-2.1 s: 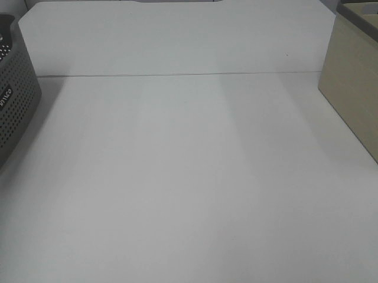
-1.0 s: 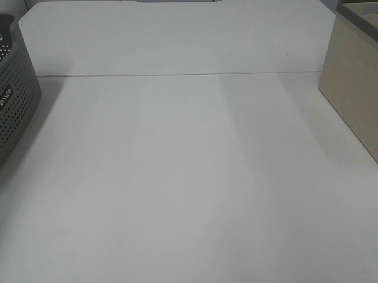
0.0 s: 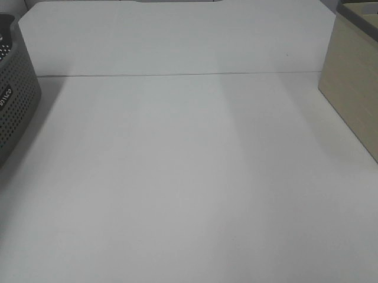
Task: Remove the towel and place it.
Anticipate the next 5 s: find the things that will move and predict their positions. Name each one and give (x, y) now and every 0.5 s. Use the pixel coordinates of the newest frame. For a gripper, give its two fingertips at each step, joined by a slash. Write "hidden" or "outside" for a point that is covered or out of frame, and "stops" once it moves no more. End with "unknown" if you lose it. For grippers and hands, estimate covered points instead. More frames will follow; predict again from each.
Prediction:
blue towel: hidden hidden hidden hidden (2, 47) (36, 37) (56, 42) (84, 49) (97, 58) (102, 56) (103, 56)
right gripper: outside outside outside outside outside outside outside (294, 87)/(329, 65) (221, 85)/(240, 62) (169, 92)/(192, 64) (163, 87)/(180, 67)

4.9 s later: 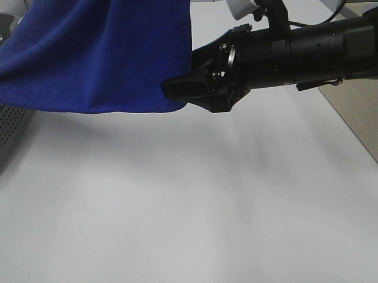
blue towel: (102, 56) (105, 57) (149, 64) (197, 71) (248, 81) (208, 74) (172, 74) (169, 76) (175, 82) (178, 104) (165, 130)
right gripper: (162, 88)/(184, 63) (165, 85)/(169, 79) outside outside outside outside outside outside outside outside outside

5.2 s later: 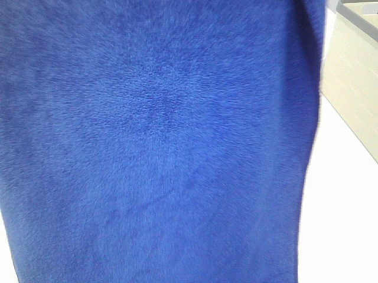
blue towel: (158, 130) (155, 121) (168, 41) (166, 32) (170, 54) (173, 67) (155, 96) (155, 78) (175, 97) (184, 114) (200, 52)
left gripper: outside outside outside outside (94, 37)/(97, 35) (74, 72)/(78, 70) (28, 96)/(32, 93) (0, 64)/(3, 60) outside outside outside
right gripper: outside outside outside (229, 3)/(226, 2) (246, 23)/(243, 21) (259, 47)/(256, 44) (271, 72)/(266, 68) (294, 41)/(288, 35) outside outside outside

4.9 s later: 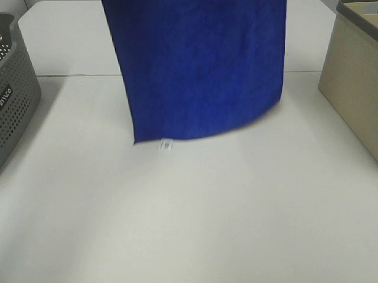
blue towel: (200, 62) (202, 22) (198, 53) (195, 103) (189, 130) (193, 174) (195, 202) (199, 204) stops
left gripper: outside outside (111, 33)/(114, 32) (95, 117)/(99, 115) (63, 179)/(68, 175) (43, 252)/(48, 248) outside outside outside outside outside
right gripper: outside outside (276, 35)/(272, 33) (289, 113)/(285, 110) (311, 168)/(306, 163) (339, 228)/(333, 223) outside outside outside outside outside

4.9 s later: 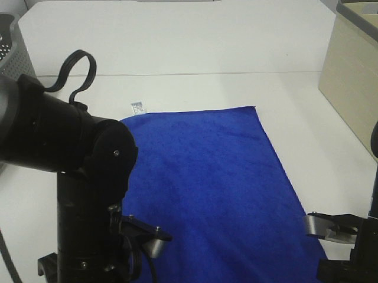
left gripper: outside outside outside outside (92, 165)/(130, 178) (48, 114)/(84, 112) (71, 117)/(102, 113) (89, 117)/(117, 113) (93, 127)/(121, 121) (94, 127)/(121, 121) (102, 126)/(129, 121)
right gripper: outside outside outside (357, 252)/(319, 249) (336, 136)/(302, 133) (307, 81)/(280, 75) (287, 95)/(264, 90) (282, 108)/(260, 106) (279, 118)/(258, 117) (274, 116)/(254, 115) (264, 115)/(243, 114)

